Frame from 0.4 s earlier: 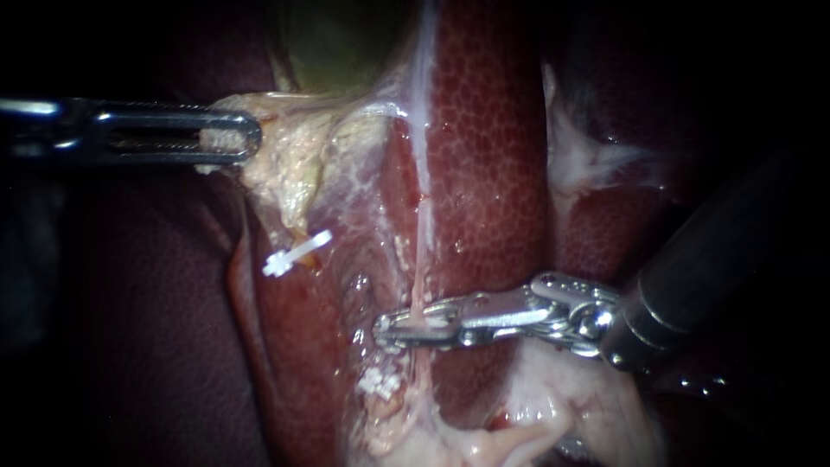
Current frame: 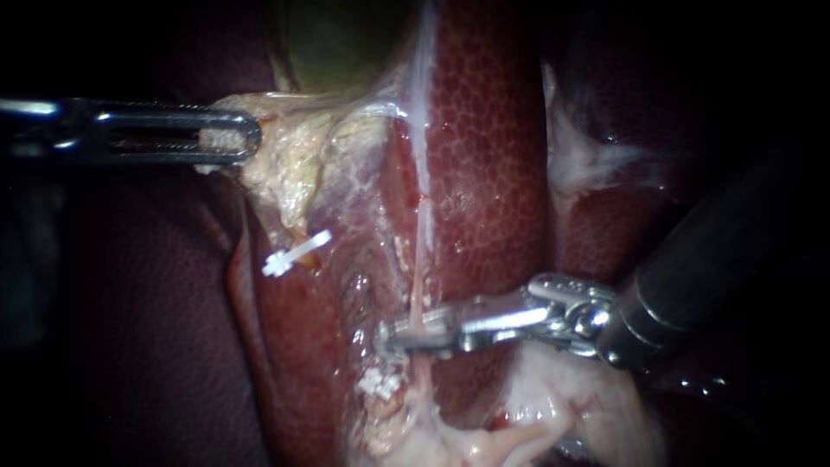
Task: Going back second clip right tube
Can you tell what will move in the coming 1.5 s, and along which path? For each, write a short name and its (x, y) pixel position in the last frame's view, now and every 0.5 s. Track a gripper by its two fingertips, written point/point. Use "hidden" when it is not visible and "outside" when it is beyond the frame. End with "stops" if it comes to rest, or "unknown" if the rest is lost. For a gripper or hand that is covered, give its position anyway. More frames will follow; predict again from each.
white surgical clip: (296, 253) (296, 253) (296, 253) (318, 262)
left gripper: (261, 131)/(258, 141) (259, 131)/(257, 141) (258, 133)/(256, 144) (283, 145)/(281, 155)
right gripper: (383, 330)/(386, 345) (412, 284)/(414, 346) (455, 247)/(467, 315) (482, 230)/(492, 304)

